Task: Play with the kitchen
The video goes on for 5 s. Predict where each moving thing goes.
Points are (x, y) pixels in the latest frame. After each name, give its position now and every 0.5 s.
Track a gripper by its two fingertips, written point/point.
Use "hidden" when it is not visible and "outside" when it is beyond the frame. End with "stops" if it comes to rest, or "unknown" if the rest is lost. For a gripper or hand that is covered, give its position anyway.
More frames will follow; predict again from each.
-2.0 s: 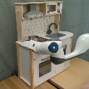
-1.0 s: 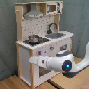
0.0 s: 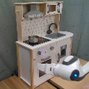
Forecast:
gripper: (38, 65)/(46, 66) (41, 66)/(49, 67) (45, 67)/(52, 68) (48, 67)/(55, 67) (51, 67)/(58, 67) (54, 66)/(60, 66) (56, 64)/(62, 64) (57, 62)/(63, 62) (57, 59)/(63, 59) (57, 56)/(63, 56) (58, 54)/(64, 55)

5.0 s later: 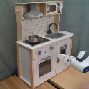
gripper: (58, 54)/(64, 55) (59, 53)/(64, 55) (59, 52)/(64, 55) (59, 52)/(63, 55) (59, 51)/(62, 55) (59, 51)/(61, 56) (59, 51)/(61, 56) (59, 51)/(60, 57) (58, 51)/(59, 58) (57, 52)/(57, 58) (55, 52)/(54, 59)

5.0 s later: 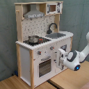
white oven door with window and gray handle: (45, 68) (45, 68) (45, 68) (45, 68) (45, 68) (46, 69) (48, 71) (48, 71) stops
gripper: (55, 52)/(54, 59) (54, 53)/(53, 60) (51, 54)/(50, 60) (50, 54)/(50, 60) (50, 57)/(50, 57) (52, 59)/(52, 59) (53, 60)/(53, 60) (54, 61)/(54, 61) (54, 61)/(54, 61) (55, 63)/(55, 63) (55, 66)/(55, 66)

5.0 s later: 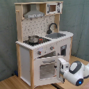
white oven door with window and gray handle: (48, 71) (48, 71) (48, 71) (48, 71) (48, 71) (48, 71) (49, 72) (50, 73) stops
gripper: (55, 66)/(55, 66) (55, 64)/(55, 68) (55, 61)/(55, 69) (54, 59)/(54, 65) (52, 59)/(52, 65) (51, 61)/(51, 64) (51, 62)/(51, 62) (52, 64)/(52, 64) (52, 61)/(52, 69) (50, 61)/(49, 69) (50, 61)/(49, 69)

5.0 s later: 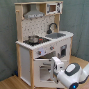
gripper: (50, 61)/(49, 69) (50, 58)/(50, 66) (51, 53)/(51, 61) (52, 47)/(53, 55) (55, 42)/(56, 50) (57, 39)/(60, 48) (60, 37)/(63, 45) (61, 35)/(65, 42) (61, 33)/(66, 40) (61, 32)/(67, 39) (62, 34)/(69, 39)

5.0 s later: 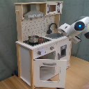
gripper: (62, 34)/(69, 39) (62, 37)/(70, 41) (61, 39)/(68, 43) (59, 41)/(67, 43) (58, 43)/(66, 45) (57, 47)/(65, 48) (57, 50)/(65, 51) (57, 53)/(65, 54) (57, 56)/(65, 56) (59, 58)/(63, 58) (62, 60)/(62, 60)

